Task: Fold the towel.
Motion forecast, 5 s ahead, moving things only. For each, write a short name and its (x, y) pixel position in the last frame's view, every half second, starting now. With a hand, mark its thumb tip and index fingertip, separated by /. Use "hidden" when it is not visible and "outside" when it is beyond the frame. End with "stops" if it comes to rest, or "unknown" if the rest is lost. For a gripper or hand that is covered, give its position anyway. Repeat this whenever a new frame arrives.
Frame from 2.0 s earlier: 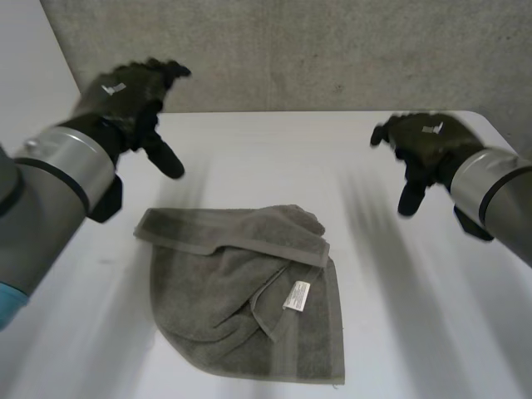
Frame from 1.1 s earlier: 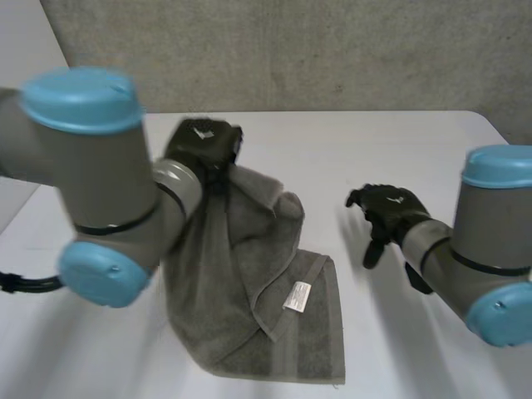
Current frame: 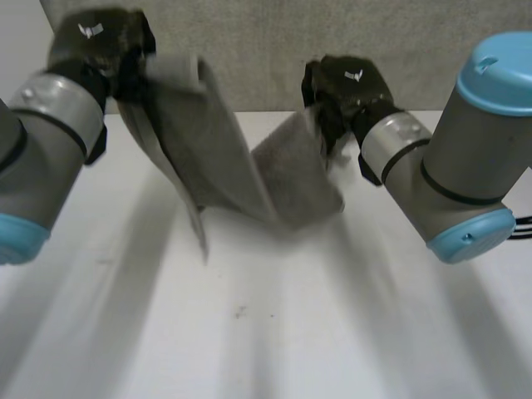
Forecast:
gray towel: (232, 158) (245, 201) (258, 244) (261, 253) (262, 251) (274, 236) (285, 211) (265, 211) (244, 199) (304, 160) (286, 132)
left robot hand: (140, 94)/(150, 70) (177, 173)/(190, 139) (214, 252)/(230, 209) (213, 293)/(228, 257) (202, 307)/(213, 279) (186, 281)/(193, 254) (171, 233)/(178, 201) (167, 187)/(175, 156) (145, 175)/(150, 148) (130, 149)/(140, 119) (129, 133)/(137, 109)
right robot hand: (323, 137)/(309, 106) (337, 186)/(321, 161) (351, 235)/(333, 216) (354, 249)/(335, 229) (356, 249)/(336, 228) (376, 214)/(360, 194) (399, 191)/(384, 158) (372, 270)/(347, 209) (386, 222)/(377, 198) (471, 81)/(451, 55) (435, 95)/(417, 67)

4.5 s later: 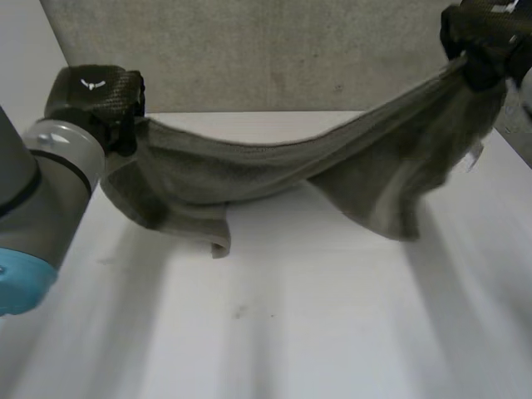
gray towel: (304, 160) (286, 132) (268, 105) (272, 160) (277, 173) (276, 153) (274, 128) (272, 104) (275, 195) (280, 241) (280, 228)
left robot hand: (130, 149)/(140, 119) (129, 133)/(137, 109) (128, 118)/(134, 98) (139, 183)/(149, 164) (143, 205)/(154, 184) (137, 179)/(147, 159) (129, 146)/(138, 125) (121, 112)/(129, 91) (116, 216)/(126, 193) (101, 246)/(117, 220) (147, 190)/(159, 166)
right robot hand: (471, 81)/(451, 55) (435, 95)/(417, 67) (400, 108)/(383, 79) (391, 199)/(387, 175) (414, 210)/(422, 191) (424, 180)/(428, 159) (430, 147)/(425, 121) (436, 114)/(422, 83) (438, 219)/(420, 195) (441, 255)/(424, 236) (407, 191)/(393, 169)

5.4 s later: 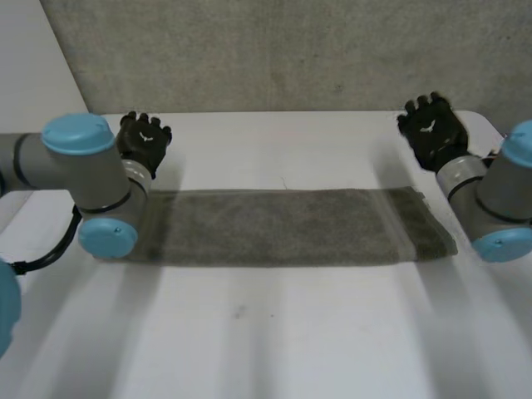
gray towel: (278, 228) (307, 232) (335, 236) (363, 239) (339, 243) (314, 247) (289, 250) (285, 250) (282, 250) (281, 250) (277, 180)
left robot hand: (153, 173)/(168, 131) (149, 191)/(164, 135) (145, 210)/(161, 139) (141, 229)/(157, 143) (161, 226)/(177, 140) (182, 222)/(196, 136) (202, 219)/(216, 133) (216, 247)/(230, 169) (231, 275)/(243, 205) (168, 164)/(174, 58) (145, 136)/(141, 23)
right robot hand: (421, 160)/(402, 122) (449, 163)/(432, 126) (476, 166)/(462, 129) (504, 170)/(492, 133) (443, 186)/(427, 147) (383, 203)/(362, 161) (322, 220)/(297, 175) (324, 238)/(297, 189) (326, 255)/(298, 203) (418, 144)/(412, 60) (414, 137)/(401, 52)
human hand: outside outside outside outside outside outside outside outside outside (426, 197)/(421, 189) (305, 127)/(301, 120)

